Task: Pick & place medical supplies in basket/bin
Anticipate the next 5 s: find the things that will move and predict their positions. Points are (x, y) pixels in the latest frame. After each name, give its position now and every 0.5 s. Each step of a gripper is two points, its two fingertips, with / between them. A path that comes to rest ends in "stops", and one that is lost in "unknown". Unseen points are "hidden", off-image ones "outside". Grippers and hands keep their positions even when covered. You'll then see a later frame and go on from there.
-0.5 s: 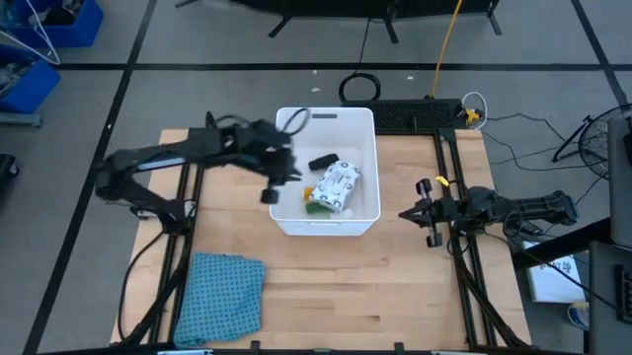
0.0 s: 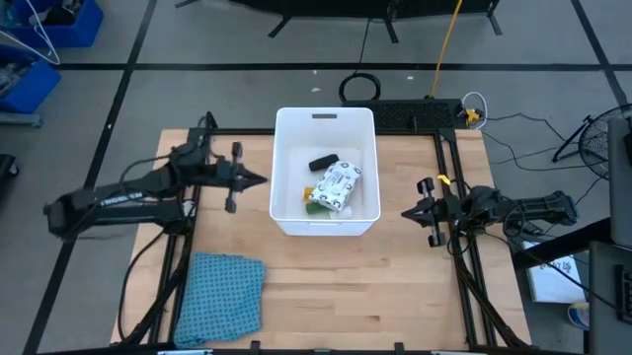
robot's left gripper: (268, 180)/(268, 181) (241, 200)/(241, 200) (247, 205)/(247, 205) (248, 205)/(248, 205) stops

